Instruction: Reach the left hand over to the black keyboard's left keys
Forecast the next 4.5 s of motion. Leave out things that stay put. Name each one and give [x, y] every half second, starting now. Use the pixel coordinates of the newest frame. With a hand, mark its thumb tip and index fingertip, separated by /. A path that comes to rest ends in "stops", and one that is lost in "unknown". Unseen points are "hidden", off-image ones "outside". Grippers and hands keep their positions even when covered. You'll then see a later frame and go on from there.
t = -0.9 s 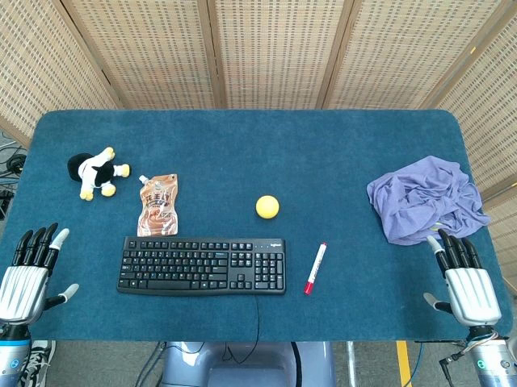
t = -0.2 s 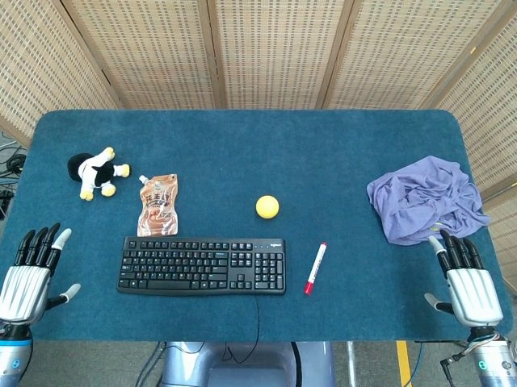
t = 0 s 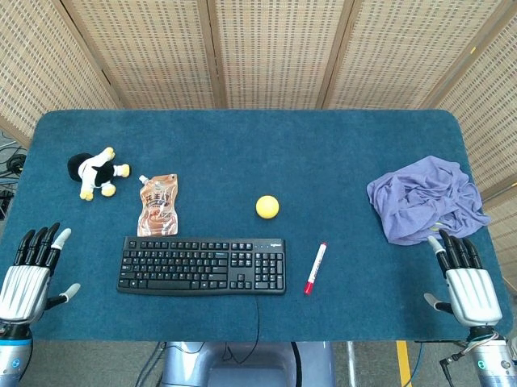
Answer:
left hand: [78, 285]/[69, 230] [83, 280]/[78, 231] [89, 285]/[105, 246] [100, 296]/[119, 262] [109, 301]/[129, 271] [117, 304]/[136, 276] [119, 304]/[138, 275] [120, 304]/[138, 275] [122, 303]/[141, 274] [125, 293]/[143, 257]

